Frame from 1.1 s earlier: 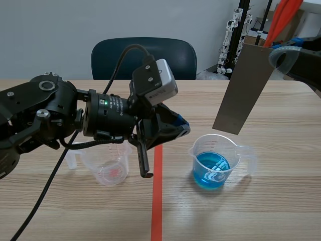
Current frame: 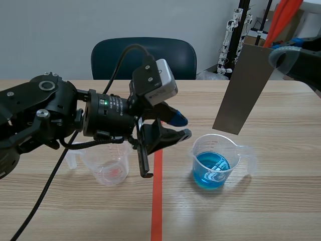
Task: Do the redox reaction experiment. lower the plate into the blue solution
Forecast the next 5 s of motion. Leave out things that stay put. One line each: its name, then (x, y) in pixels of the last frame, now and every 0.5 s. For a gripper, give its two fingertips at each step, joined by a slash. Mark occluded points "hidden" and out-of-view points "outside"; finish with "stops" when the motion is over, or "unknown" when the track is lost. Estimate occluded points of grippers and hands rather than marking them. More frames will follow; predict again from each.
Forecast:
metal plate with red tag: (246, 82) (243, 90) (240, 98) (235, 108) (220, 127) (221, 141) (218, 144) (217, 144) (216, 144) (219, 145) (223, 145)
robot's left gripper: (183, 121)/(185, 127) (165, 133)/(171, 149) (110, 145)/(121, 176) (49, 186)/(61, 233) outside outside outside (27, 229)/outside (29, 224)/outside stops
robot's right gripper: (278, 54)/(278, 54) (276, 58)/(276, 58) (263, 69)/(263, 69) (255, 86)/(255, 85) (235, 110)/(235, 110) (234, 123)/(234, 122) (230, 133)/(230, 132) (230, 132)/(230, 132) (230, 133)/(230, 133) (231, 133)/(231, 133) (234, 133)/(234, 133)

